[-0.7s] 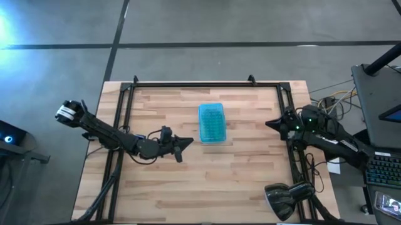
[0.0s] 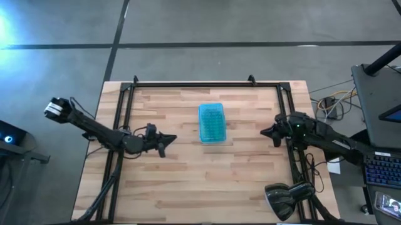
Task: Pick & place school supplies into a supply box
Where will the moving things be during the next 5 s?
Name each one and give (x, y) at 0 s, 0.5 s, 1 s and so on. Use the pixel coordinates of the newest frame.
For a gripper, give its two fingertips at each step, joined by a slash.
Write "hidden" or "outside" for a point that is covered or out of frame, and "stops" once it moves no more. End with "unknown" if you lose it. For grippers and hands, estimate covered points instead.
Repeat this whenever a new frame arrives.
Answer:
robot's left gripper: (178, 136)/(178, 136) (166, 136)/(166, 136) (158, 116)/(158, 116) (147, 103)/(147, 103) stops
robot's right gripper: (260, 133)/(260, 132) (260, 133)/(260, 132) (260, 133)/(260, 132) (260, 136)/(260, 136) (260, 138)/(260, 138) (260, 138)/(260, 138) (260, 138)/(260, 138) (260, 138)/(260, 138) (260, 138)/(260, 138) (260, 143)/(260, 143) (264, 153)/(263, 152)

